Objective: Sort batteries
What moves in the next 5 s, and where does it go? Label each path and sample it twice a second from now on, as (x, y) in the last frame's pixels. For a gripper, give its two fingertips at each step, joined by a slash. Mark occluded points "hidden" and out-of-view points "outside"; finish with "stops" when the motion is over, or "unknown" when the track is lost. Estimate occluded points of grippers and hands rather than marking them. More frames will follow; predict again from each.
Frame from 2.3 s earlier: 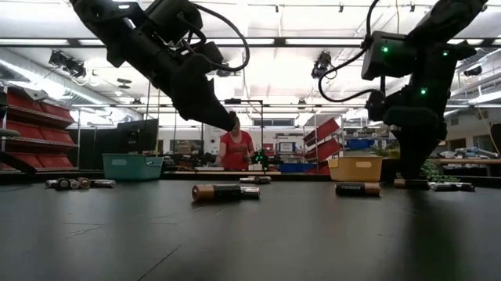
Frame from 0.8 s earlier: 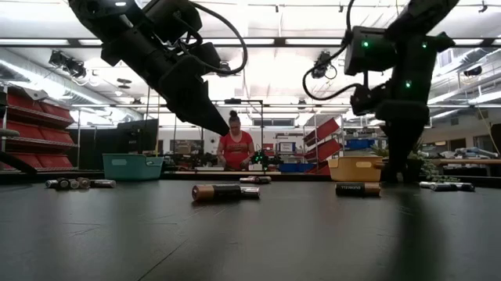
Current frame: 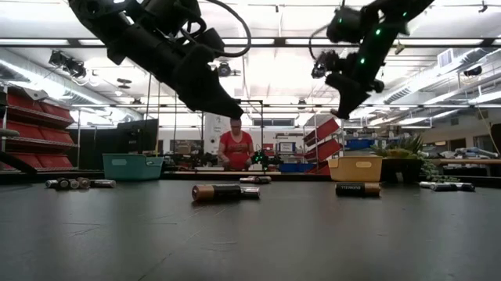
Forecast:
copper and black battery: (217, 193) (217, 193) (217, 193) (217, 193) (217, 193) (217, 193) (218, 193) (223, 194) (220, 166) (247, 133) (281, 100)
left gripper: (239, 119)/(243, 112) (238, 120)/(242, 113) (229, 125)/(235, 118) (201, 119)/(208, 108) (200, 142)/(203, 131) (208, 173)/(204, 163) (215, 204)/(206, 196) (216, 205)/(211, 198) (214, 175)/(210, 168) (243, 141)/(240, 134) (281, 108)/(278, 101)
right gripper: (345, 119)/(341, 116) (352, 134)/(344, 137) (302, 94)/(303, 88) (271, 107)/(271, 101) (276, 107)/(276, 101) (288, 102)/(289, 95) (301, 97)/(302, 88) (301, 97)/(302, 88) (301, 100)/(303, 93) (302, 91)/(304, 82) (302, 79)/(306, 68)

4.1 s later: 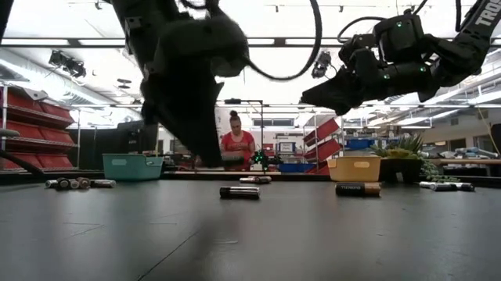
copper and black battery: (219, 159) (254, 126) (288, 94) (302, 76) (300, 74) (309, 99) (328, 129) (337, 148) hidden hidden hidden
left gripper: (213, 167)/(210, 160) (251, 134)/(248, 127) (289, 101)/(285, 94) (303, 81)/(300, 76) (302, 77)/(298, 72) (293, 90)/(289, 84) (288, 97)/(284, 92) (289, 96)/(285, 91) (296, 98)/(293, 93) (304, 98)/(303, 93) (310, 96)/(313, 90)
right gripper: (301, 101)/(303, 94) (302, 89)/(305, 80) (302, 77)/(306, 66) (302, 71)/(306, 60) (300, 71)/(302, 63) (307, 97)/(308, 91) (326, 127)/(325, 122) (339, 146)/(335, 141) (332, 142)/(329, 137) (364, 147)/(362, 142) (428, 167)/(424, 164)

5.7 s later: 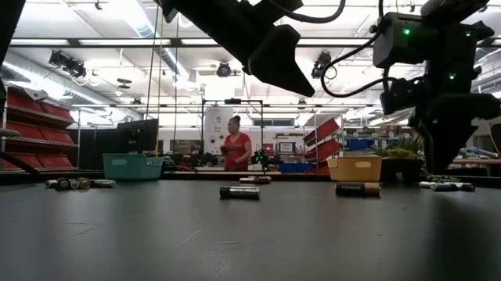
silver and black battery: (445, 187) (445, 187) (447, 187) (419, 174) (340, 111) (307, 79) (302, 74) (251, 115) (174, 128) (135, 140) hidden
left gripper: (311, 97)/(315, 91) (305, 103)/(309, 98) (305, 104)/(309, 98) (308, 106)/(312, 100) (307, 103)/(309, 96) (310, 86)/(300, 90) (310, 78)/(303, 78) (256, 119)/(251, 117) (177, 131)/(171, 129) (139, 144)/(129, 143) (149, 144)/(132, 142)
right gripper: (440, 176)/(431, 173) (447, 193)/(437, 189) (444, 193)/(439, 190) (413, 177)/(410, 173) (332, 109)/(329, 104) (300, 74)/(297, 67) (296, 66)/(293, 59) (304, 64)/(302, 55) (312, 74)/(310, 63) (319, 73)/(319, 65) (316, 65)/(316, 57)

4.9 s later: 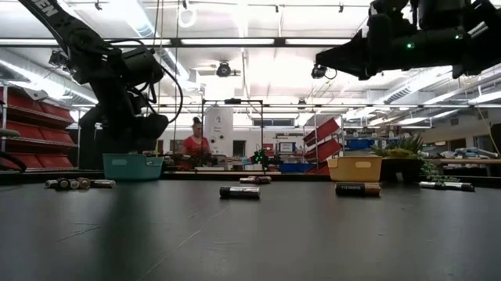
left gripper: (139, 153)/(121, 151) (189, 108)/(179, 105) (209, 87)/(212, 80) (211, 84)/(215, 77) (221, 80)/(224, 73) (225, 76)/(227, 69) (221, 78)/(224, 71) stops
right gripper: (316, 63)/(316, 55) (315, 73)/(315, 65) (322, 87)/(321, 79) (364, 136)/(359, 133) (431, 155)/(426, 152) (416, 178)/(413, 175) (410, 167)/(406, 163) (385, 113)/(382, 109) (389, 89)/(387, 80) (407, 105)/(407, 95) (424, 121)/(427, 110)

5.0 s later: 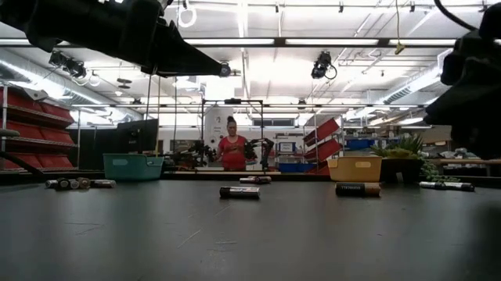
silver and black battery: (431, 185) (431, 185) (431, 185) (431, 185) (426, 185) (416, 186) (391, 185) hidden hidden hidden hidden
silver and black battery: (457, 187) (457, 187) (457, 187) (457, 187) (452, 187) (449, 187) (434, 184) (368, 142) (320, 88) (306, 59) (303, 43)
left gripper: (219, 75)/(222, 67) (219, 73)/(223, 65) (220, 72)/(223, 63) (220, 70)/(224, 62) (220, 70)/(224, 62) (220, 70)/(224, 62) (220, 69)/(225, 59) (225, 73)/(229, 61) (268, 62)/(278, 47) (292, 57)/(304, 41) (298, 45)/(309, 28)
right gripper: (424, 121)/(427, 110) (438, 142)/(438, 133) (452, 162)/(449, 156) (467, 183)/(460, 179) (464, 189)/(457, 185) (460, 194)/(454, 190) (447, 190)/(442, 186) (377, 149)/(372, 145) (325, 99)/(323, 93) (311, 72)/(309, 65) (307, 54)/(305, 48)

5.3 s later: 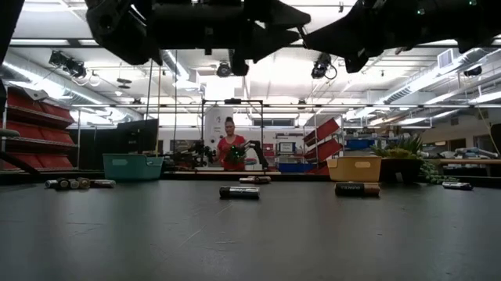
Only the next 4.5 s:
silver and black battery: (302, 34) hidden hidden (258, 81) hidden hidden hidden hidden hidden hidden
left gripper: (299, 37)/(310, 18) (322, 39)/(331, 21) (310, 44)/(314, 35) (248, 93)/(245, 88) (177, 130)/(171, 127) (139, 151)/(128, 149) (168, 134)/(154, 132) (203, 108)/(201, 104) (207, 106)/(209, 101) (210, 104)/(212, 99)
right gripper: (305, 44)/(304, 38) (306, 44)/(305, 36) (307, 52)/(306, 41) (315, 80)/(312, 70) (323, 95)/(321, 87) (327, 102)/(325, 95) (349, 120)/(346, 114) (405, 161)/(399, 158) (441, 171)/(433, 167) (456, 184)/(447, 180)

